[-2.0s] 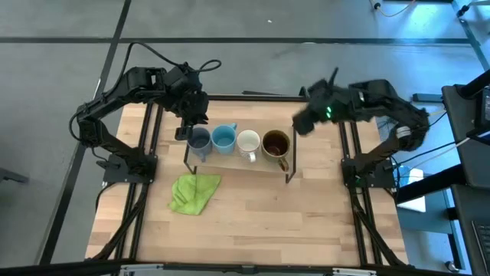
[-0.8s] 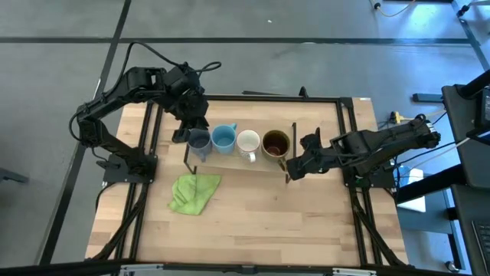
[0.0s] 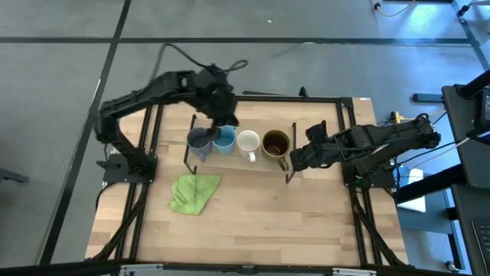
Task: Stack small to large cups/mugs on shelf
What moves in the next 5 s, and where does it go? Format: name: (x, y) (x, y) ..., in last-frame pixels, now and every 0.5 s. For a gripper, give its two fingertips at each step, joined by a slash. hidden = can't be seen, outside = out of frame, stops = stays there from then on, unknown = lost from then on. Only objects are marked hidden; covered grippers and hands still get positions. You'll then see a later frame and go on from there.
robot's left gripper: (238, 124)/(237, 125) (268, 124)/(268, 124) (267, 126)/(267, 126) (264, 126)/(264, 126) (266, 127)/(266, 127) (267, 127)/(267, 127) (268, 127)/(268, 127) (268, 127)/(268, 127) (269, 127)/(269, 127) (271, 131)/(271, 131) (272, 131)/(272, 131)
robot's right gripper: (299, 154)/(299, 154) (295, 149)/(297, 148) (295, 148)/(296, 148) (292, 152)/(293, 151) (295, 155)/(296, 155) (295, 157)/(296, 157) (291, 160)/(291, 160) stops

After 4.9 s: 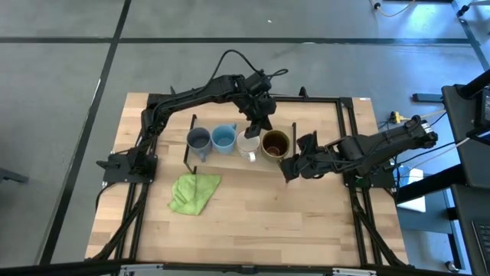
robot's left gripper: (272, 131)/(272, 131) (273, 132)/(273, 132) (274, 131)/(274, 131) (274, 127)/(274, 127) (272, 117)/(271, 118) (245, 102)/(246, 103) (228, 114)/(228, 115) (228, 112)/(229, 114) (226, 120)/(226, 122) (218, 125)/(218, 128) (217, 125)/(217, 130)
robot's right gripper: (287, 162)/(287, 162) (286, 161)/(286, 160) (285, 161)/(286, 160) (286, 160)/(287, 160) (298, 155)/(300, 154) (308, 148)/(312, 147) (314, 145)/(318, 143) (314, 144)/(318, 142) stops

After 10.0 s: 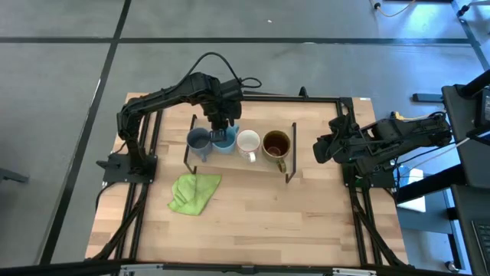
light blue mug: (225, 139) (223, 134) (226, 123) (226, 112) (226, 114) (221, 125) (212, 149) (204, 187) (202, 212) (206, 221) (209, 229)
robot's left gripper: (225, 128)/(225, 128) (223, 127)/(223, 127) (226, 114)/(226, 114) (223, 102)/(223, 102) (224, 106)/(224, 106) (218, 104)/(218, 105) (213, 136)/(213, 136) (205, 173)/(205, 173) (203, 199)/(203, 199) (206, 216)/(206, 217) (218, 219)/(218, 219)
robot's right gripper: (317, 140)/(321, 138) (317, 140)/(321, 138) (318, 139)/(322, 137) (320, 139)/(323, 137) (320, 138)/(324, 136) (322, 138)/(325, 136) (321, 138)/(325, 137) (319, 141)/(322, 140) (318, 142)/(322, 140) (317, 149)/(320, 147) (303, 153)/(306, 151)

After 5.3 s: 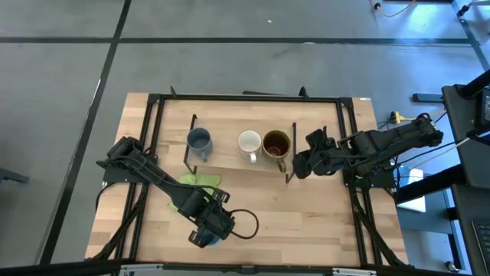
light blue mug: (210, 233) (211, 234) (213, 229) (215, 224) (217, 217) stops
robot's left gripper: (216, 222)/(216, 222) (217, 224)/(217, 225) (219, 218)/(219, 218) (222, 214)/(221, 216) (225, 206)/(223, 211) (206, 204)/(205, 210) (190, 218)/(191, 224) (189, 236)/(190, 242) (196, 227)/(198, 231) (200, 225)/(203, 228) (202, 220)/(205, 224)
robot's right gripper: (296, 157)/(299, 155) (301, 151)/(304, 149) (304, 150)/(307, 148) (306, 151)/(309, 149) (309, 148)/(312, 146) (304, 182)/(304, 182) (270, 251)/(270, 247) (254, 251)/(254, 250) (241, 240)/(241, 240) (239, 221)/(239, 221) (233, 225)/(233, 225)

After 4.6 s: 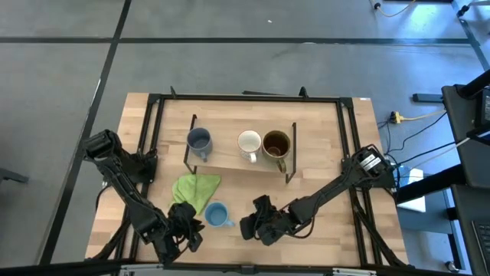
robot's left gripper: (201, 224)/(204, 227) (203, 220)/(205, 224) (195, 221)/(197, 224) (201, 213)/(204, 216) (205, 208)/(207, 211) (207, 205)/(210, 208) (210, 201)/(213, 204) (211, 201)/(214, 204) (209, 208)/(211, 212) (197, 231)/(196, 237) (211, 217)/(207, 222)
robot's right gripper: (242, 219)/(242, 219) (233, 224)/(233, 224) (231, 219)/(231, 219) (229, 221)/(229, 221) (229, 224)/(229, 224) (230, 226)/(230, 226) (230, 228)/(230, 228) (230, 228)/(230, 228) (227, 228)/(229, 227) (235, 213)/(235, 210) (258, 193)/(260, 190)

